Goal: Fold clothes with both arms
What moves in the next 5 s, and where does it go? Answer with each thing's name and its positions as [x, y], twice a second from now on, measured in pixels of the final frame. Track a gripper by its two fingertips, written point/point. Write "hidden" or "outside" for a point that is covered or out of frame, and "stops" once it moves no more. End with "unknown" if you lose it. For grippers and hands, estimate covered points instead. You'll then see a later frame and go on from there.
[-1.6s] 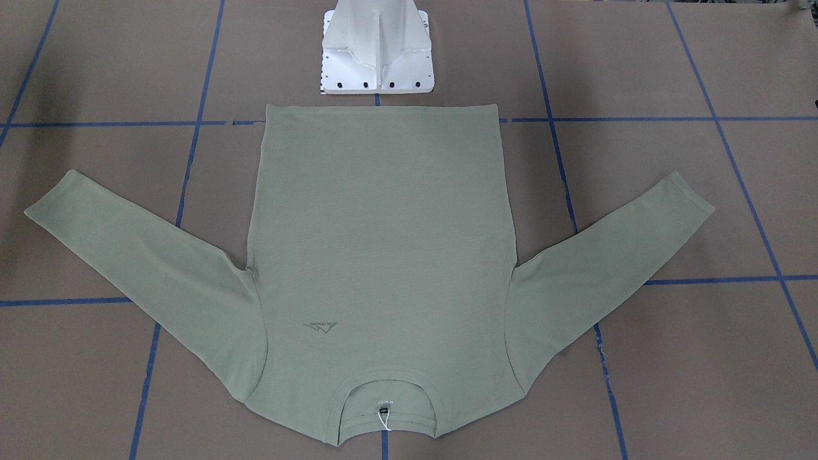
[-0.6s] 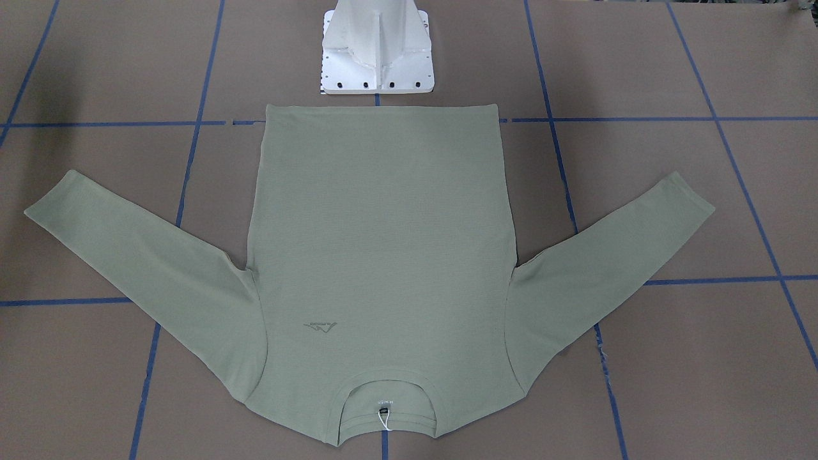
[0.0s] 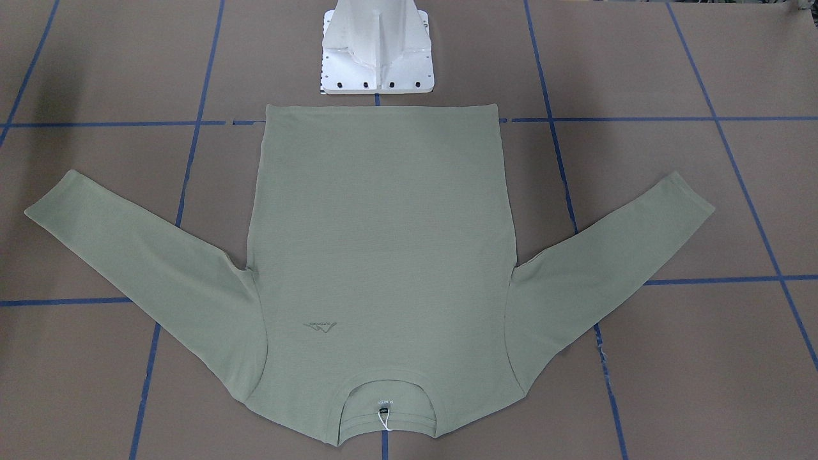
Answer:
green long-sleeve shirt: [374, 266] [374, 266] [374, 266] [374, 266] [374, 266] [375, 266] [377, 266] [384, 266] [398, 268] [412, 269] [416, 268]
robot's right gripper: outside outside [34, 205]/outside [46, 207]/[16, 209] [50, 213]/[21, 214] [42, 215]/[36, 215] [55, 203]/[54, 203] [105, 196]/[104, 196] [204, 222]/[202, 221] [377, 262]/[375, 261] [461, 259]/[459, 258]

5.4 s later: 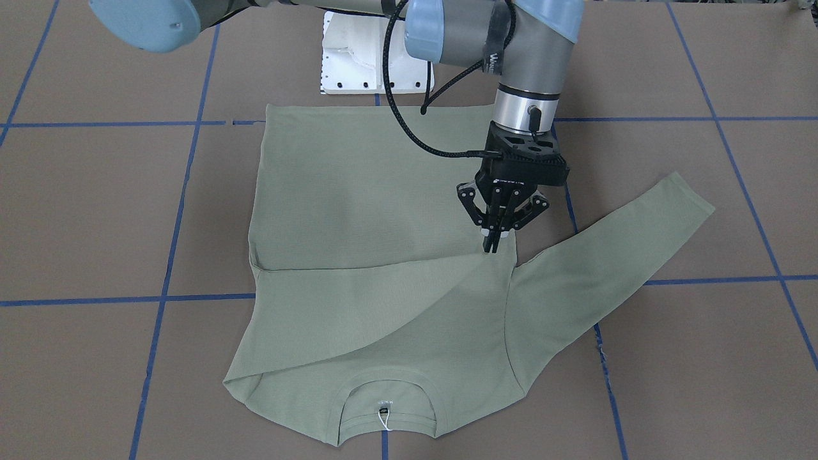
robot's left gripper: outside outside outside outside/[815, 140] [802, 169]/[749, 148] [741, 175]/[694, 157] [703, 178]/[662, 161] [693, 180]/[664, 168] [690, 183]/[663, 172] [684, 184]/[664, 175] [672, 181]/[671, 181]
robot's right gripper: [490, 253]/[489, 253] [505, 267]/[489, 265] [532, 272]/[471, 262] [399, 279]/[327, 272] [157, 255]/[82, 265] [28, 221]/outside [14, 202]/outside stops

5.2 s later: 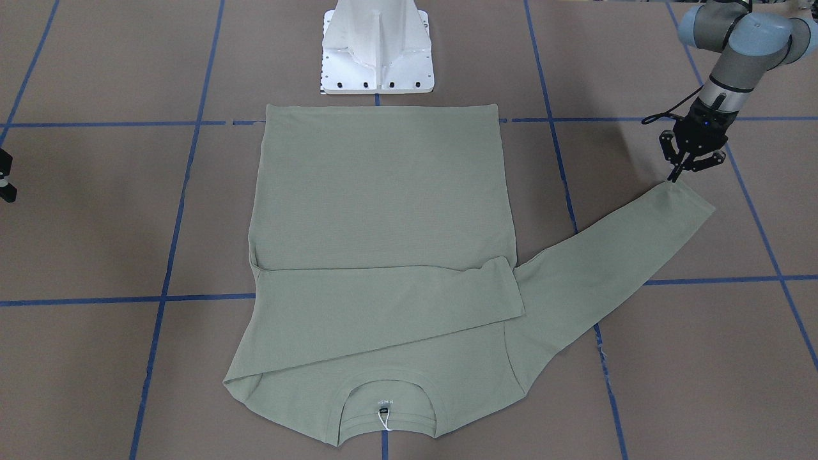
green long-sleeve shirt: [418, 267] [416, 267] [405, 268] [393, 268] [387, 268] stops
robot's left gripper: [671, 181]/[670, 181] [663, 185]/[662, 185] [640, 232]/[639, 231] [525, 262]/[524, 262] [369, 251]/[368, 250] [330, 246]/[322, 239] [335, 232]/[300, 204] [420, 239]/[375, 211] [564, 245]/[514, 215] [612, 231]/[563, 197] [614, 230]/[566, 197]
robot's right gripper: [12, 199]/outside [10, 199]/outside [9, 199]/outside [4, 199]/outside outside outside [10, 201]/outside [122, 217]/[54, 230] [284, 267]/[225, 269] [377, 289]/[330, 289] [399, 286]/[363, 287]

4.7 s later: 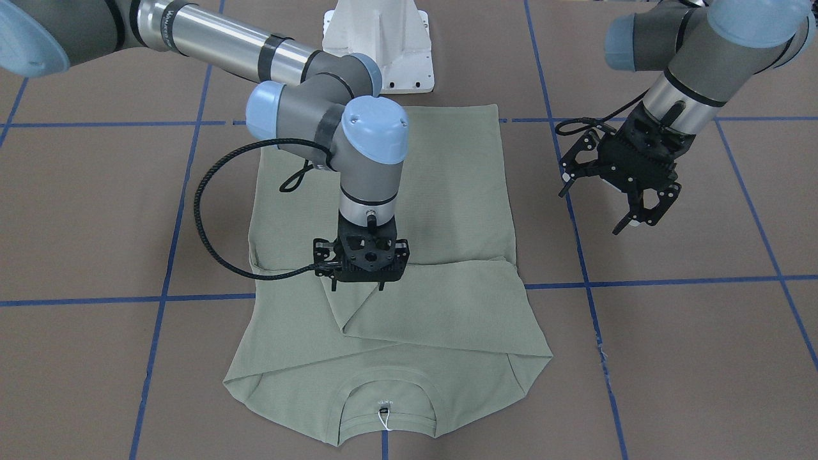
robot's left gripper: [614, 230]/[566, 196] [614, 231]/[566, 197] [614, 232]/[566, 198] [614, 232]/[566, 198] [613, 232]/[565, 198] [612, 231]/[564, 198] [611, 230]/[563, 196] [611, 226]/[561, 196] [585, 190]/[536, 170] [546, 148]/[506, 135] [511, 121]/[485, 117]
robot's right gripper: [392, 285]/[351, 286] [396, 287]/[363, 288] [389, 283]/[361, 285] [378, 285]/[363, 287] [360, 289]/[359, 289] [285, 308]/[284, 308] [253, 319]/[249, 320] [294, 303]/[254, 312] [289, 218]/[239, 222] [285, 130]/[243, 130] [288, 103]/[249, 102]

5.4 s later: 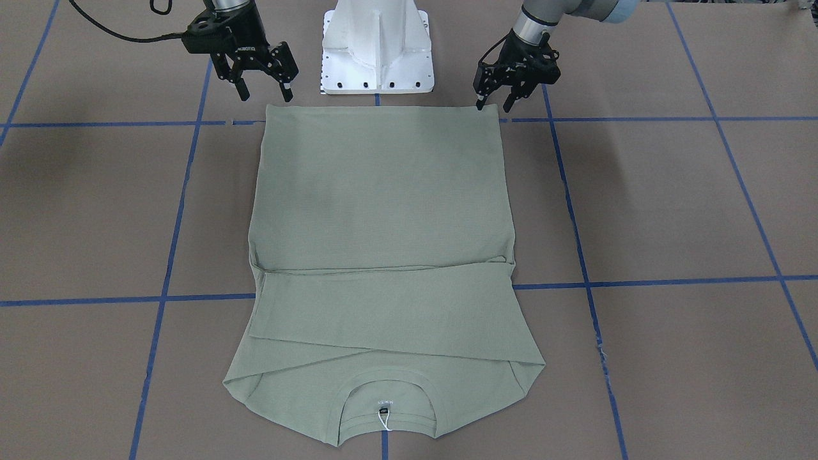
robot's left gripper: [504, 112]/[479, 110] [503, 113]/[480, 111] [500, 114]/[481, 112] [497, 114]/[483, 113] [489, 111]/[489, 111] [480, 93]/[479, 92] [476, 84]/[475, 83] stops
robot's right gripper: [289, 102]/[249, 101] [289, 103]/[249, 102] [289, 103]/[249, 102] [289, 104]/[249, 103] [287, 113]/[249, 111] [284, 115]/[250, 111] [288, 104]/[259, 99] [280, 110]/[254, 104] [278, 114]/[256, 109] [281, 115]/[263, 110] [277, 115]/[267, 112]

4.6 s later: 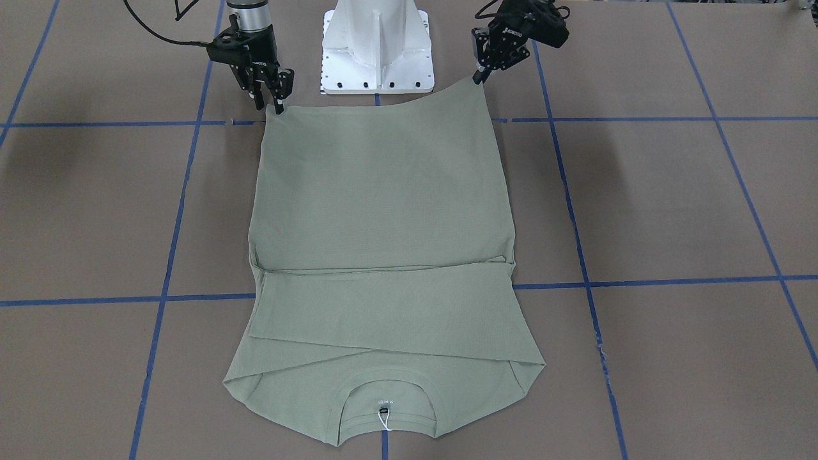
green long-sleeve shirt: [383, 266] [383, 266] [383, 260] [381, 245] [383, 250] [386, 255] [389, 271] stops
robot's left gripper: [477, 85]/[476, 85] [477, 85]/[477, 85] [483, 83]/[482, 83] [497, 19]/[496, 19] [480, 43]/[479, 42] [506, 149]/[504, 149] [526, 223]/[525, 223] [523, 296]/[522, 296] [541, 321]/[540, 321] [543, 322]/[536, 321] [553, 297]/[512, 290]
robot's right gripper: [281, 115]/[263, 111] [275, 114]/[269, 113] [270, 103]/[269, 103] [243, 44]/[242, 44] [240, 42]/[239, 42] [244, 129]/[243, 129] [248, 229]/[246, 228] [248, 301]/[247, 300] [232, 327]/[231, 327] [249, 330]/[234, 328] [267, 326]/[213, 323]

